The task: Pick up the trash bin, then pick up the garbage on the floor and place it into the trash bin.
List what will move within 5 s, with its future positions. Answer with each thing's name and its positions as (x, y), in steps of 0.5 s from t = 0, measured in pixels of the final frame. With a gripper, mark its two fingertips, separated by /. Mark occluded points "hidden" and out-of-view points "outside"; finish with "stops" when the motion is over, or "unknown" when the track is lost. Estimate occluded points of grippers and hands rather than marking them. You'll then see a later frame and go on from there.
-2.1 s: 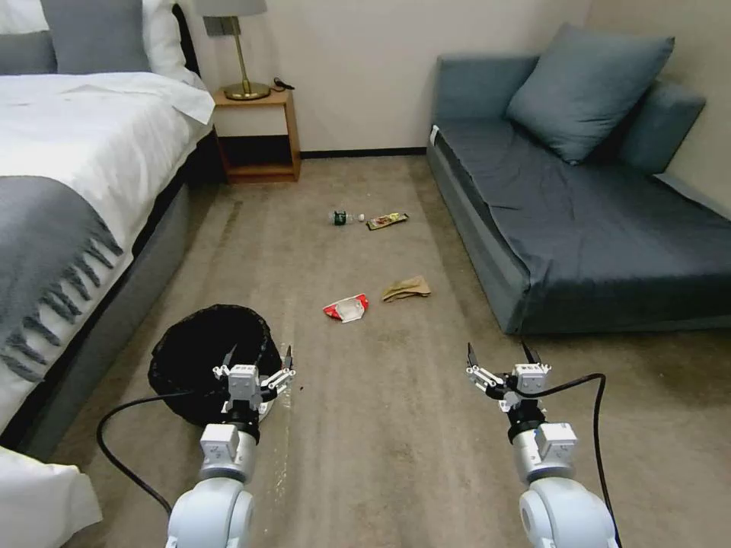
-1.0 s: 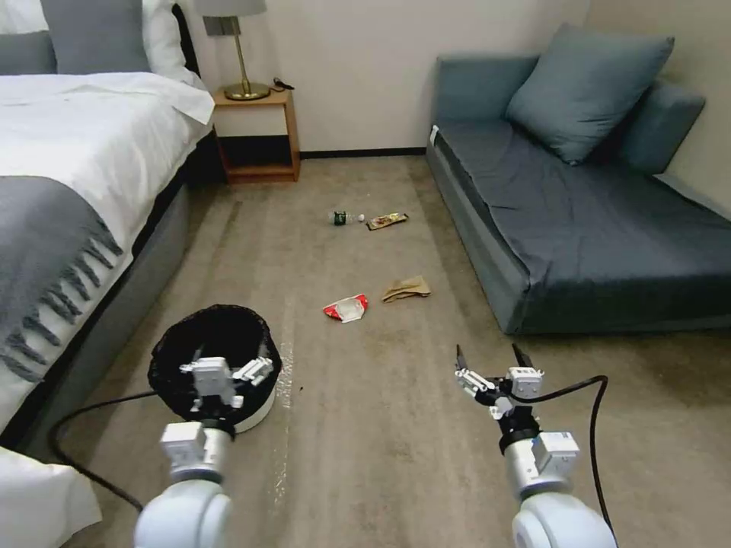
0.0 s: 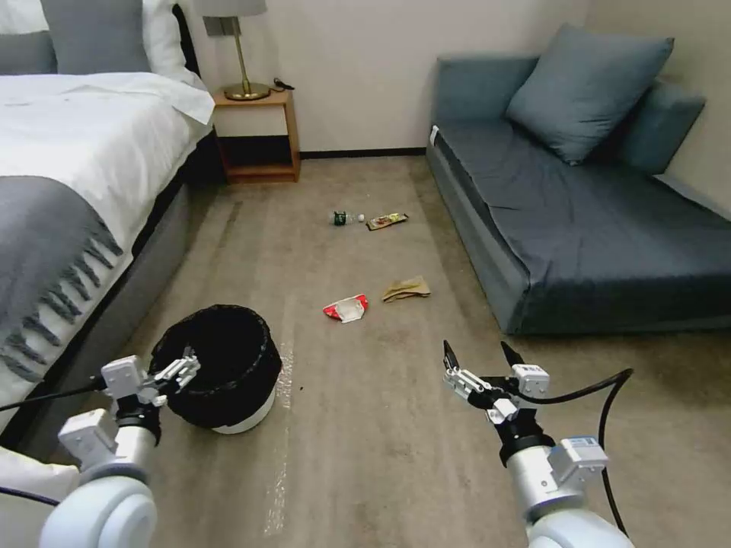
trash bin with black liner: (216, 369) (216, 369) (216, 369) (216, 369) (216, 369) (216, 369) (214, 375) (199, 385) (180, 390) (182, 401) (184, 412)
robot's left gripper: (134, 360)/(192, 342) (115, 359)/(166, 342) (121, 369)/(166, 351) (129, 377)/(172, 356) (151, 383)/(190, 360) (166, 385)/(194, 366) (178, 385)/(184, 380) (148, 380)/(152, 378) (111, 393)/(114, 392) (124, 405)/(128, 403) (126, 411)/(130, 409)
robot's right gripper: (504, 345)/(448, 343) (505, 346)/(449, 343) (512, 349)/(456, 345) (505, 354)/(449, 350) (496, 361)/(440, 360) (498, 360)/(442, 359) (493, 364)/(438, 363) (484, 362)/(429, 362) (474, 362)/(419, 363) stops

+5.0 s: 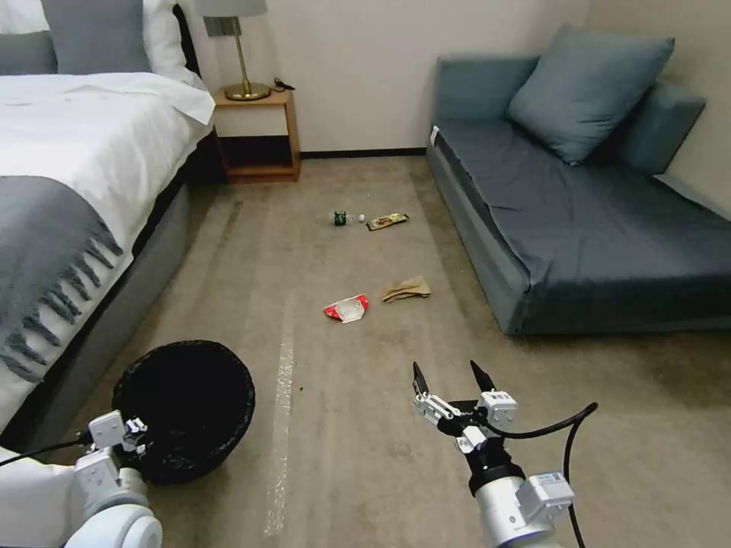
trash bin with black liner: (184, 412) (182, 410) (180, 408) (175, 407) (171, 412) (168, 418) (168, 423) (171, 425) (172, 429) (166, 433) (158, 437)
red and white wrapper: (346, 307) (346, 318) (346, 330) (346, 349) (348, 370) (350, 391) (351, 413) (352, 435) (353, 457) stops
crumpled brown paper bag: (407, 289) (409, 298) (411, 308) (413, 325) (418, 345) (425, 365) (430, 385) (433, 406) (439, 425) stops
clear plastic bottle with green label: (346, 218) (347, 224) (347, 230) (347, 240) (350, 250) (352, 261) (355, 271) (356, 281) (358, 291) stops
robot's left gripper: (126, 411)/(130, 409) (125, 412)/(129, 411) (123, 414)/(126, 412) (118, 417)/(122, 416) (117, 420)/(120, 419) (114, 424)/(118, 422) (109, 423)/(113, 422) (110, 425)/(114, 423) (111, 425)/(114, 423) (106, 427)/(110, 425) (101, 431)/(105, 428)
robot's right gripper: (473, 365)/(417, 365) (471, 366)/(416, 368) (469, 370)/(414, 372) (468, 373)/(413, 376) (468, 376)/(413, 378) (469, 379)/(414, 381) (471, 381)/(415, 383) (470, 382)/(415, 384) (466, 383)/(411, 386) (460, 381)/(407, 389) (446, 353)/(403, 374)

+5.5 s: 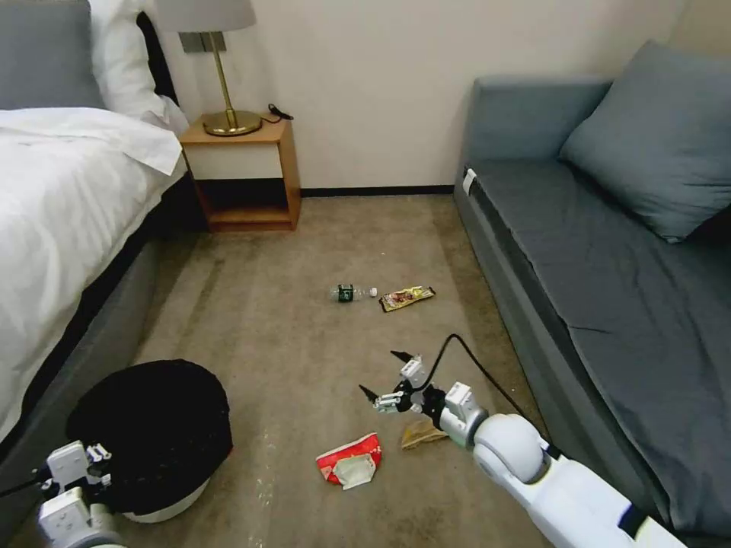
trash bin with black liner: (150, 441) (150, 445) (147, 449) (147, 449) (144, 445) (144, 440) (161, 431) (179, 413) (188, 407) (195, 402) (196, 401)
red and white wrapper: (349, 461) (349, 461) (349, 461) (349, 459) (350, 453) (350, 437) (320, 390) (239, 375) (200, 397) (209, 419) (211, 423)
robot's left gripper: (80, 436)/(85, 433) (83, 433)/(89, 431) (83, 432)/(88, 430) (84, 431)/(90, 429) (90, 429)/(94, 427) (78, 422)/(83, 419) (104, 411)/(109, 409) (126, 395)/(130, 393) (133, 387)/(137, 386) stops
robot's right gripper: (391, 354)/(361, 387) (376, 394)/(361, 436) (358, 421)/(349, 466) (360, 435)/(353, 473) (360, 444)/(358, 457) (356, 445)/(356, 446) (325, 378)/(325, 378) (242, 387)/(242, 387) (194, 394)/(194, 395) (204, 386)/(197, 398) (256, 359)/(238, 395)

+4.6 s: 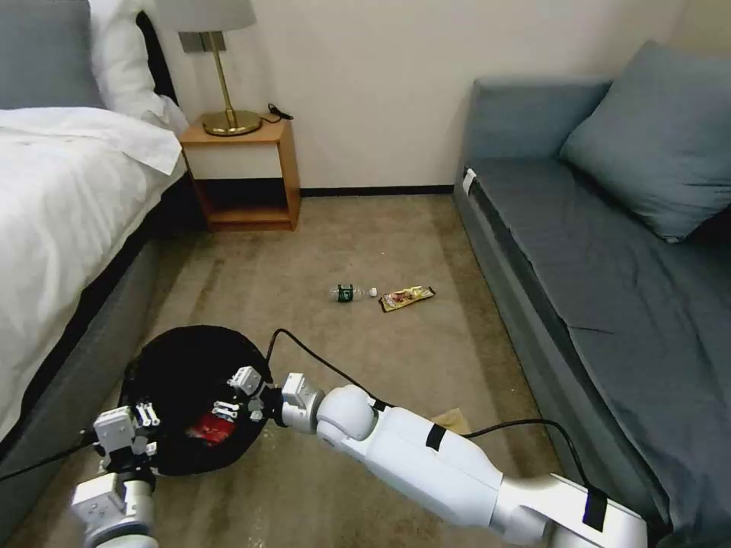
crumpled brown paper bag: (435, 429) (435, 429) (435, 429) (435, 429) (437, 429) (429, 419) (375, 387) (276, 353) (231, 369) (213, 379) (214, 385)
robot's left gripper: (137, 385)/(142, 384) (137, 386)/(141, 384) (137, 387)/(142, 386) (137, 387)/(141, 386) (138, 390)/(143, 388) (137, 394)/(141, 392) (139, 395)/(143, 393) (146, 388)/(151, 386) (149, 382)/(153, 381) (151, 380)/(155, 378) (151, 386)/(155, 385)
robot's right gripper: (206, 384)/(196, 399) (280, 356)/(261, 396) (378, 371)/(372, 412) (414, 400)/(415, 441) (425, 407)/(426, 438) (419, 417)/(419, 426) (380, 385)/(380, 385) (248, 349)/(247, 349) (191, 352)/(190, 352) (200, 372)/(192, 380) (226, 366)/(198, 397)

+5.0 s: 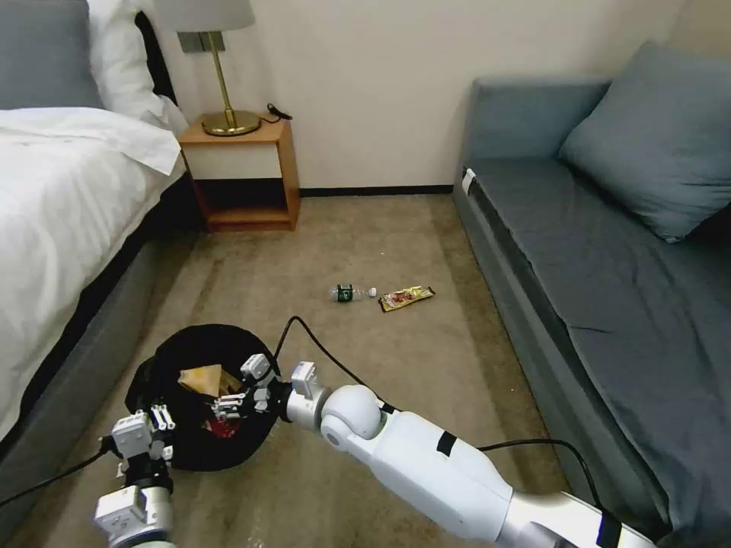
trash bin with black liner: (203, 397) (200, 399) (197, 401) (193, 407) stops
red and white wrapper: (222, 419) (218, 418) (213, 417) (208, 420) stops
crumpled brown paper bag: (214, 385) (209, 404) (204, 421) (200, 427) stops
clear plastic bottle with green label: (353, 293) (353, 293) (353, 293) (353, 293) (353, 294) (353, 296) (353, 300) (353, 308) (352, 320) (352, 339) (352, 360)
robot's left gripper: (151, 386)/(155, 385) (148, 387)/(152, 386) (141, 389)/(146, 387) (138, 395)/(143, 393) (137, 395)/(142, 393) (137, 398)/(142, 396) (138, 394)/(143, 393) (140, 394)/(145, 393) (140, 396)/(145, 394) (141, 397)/(146, 395) (143, 401)/(148, 400)
robot's right gripper: (226, 366)/(198, 397) (254, 342)/(218, 378) (351, 316)/(316, 339) (405, 325)/(369, 341) (409, 323)/(373, 338) (408, 324)/(372, 339) (407, 326)/(372, 340) (408, 330)/(372, 345) stops

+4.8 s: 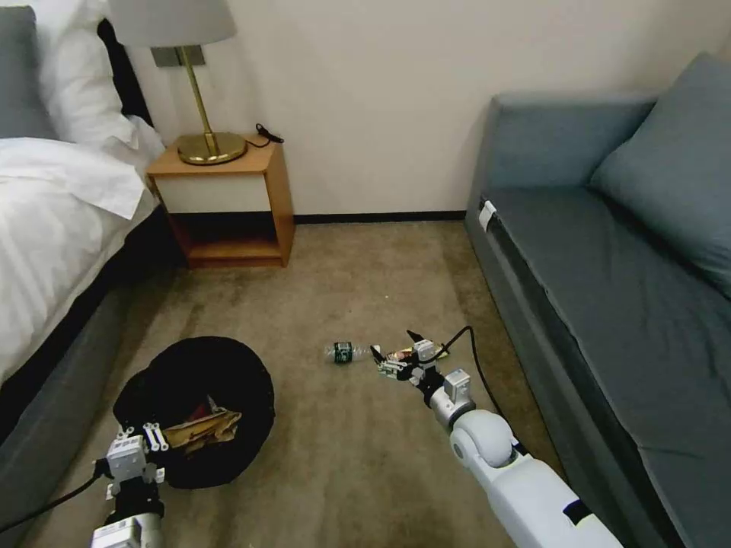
clear plastic bottle with green label: (352, 352) (352, 373) (351, 397) (350, 416) (349, 419) (349, 419) (349, 419) (349, 419) (349, 419) (347, 417) (337, 400)
robot's right gripper: (409, 332)/(373, 347) (406, 333)/(370, 348) (400, 335)/(365, 351) (391, 339)/(358, 360) (369, 320)/(342, 346) (346, 374)/(328, 410) (335, 392)/(321, 431) (340, 392)/(329, 431) (340, 397)/(330, 435) (337, 410)/(333, 429) (337, 408)/(334, 418)

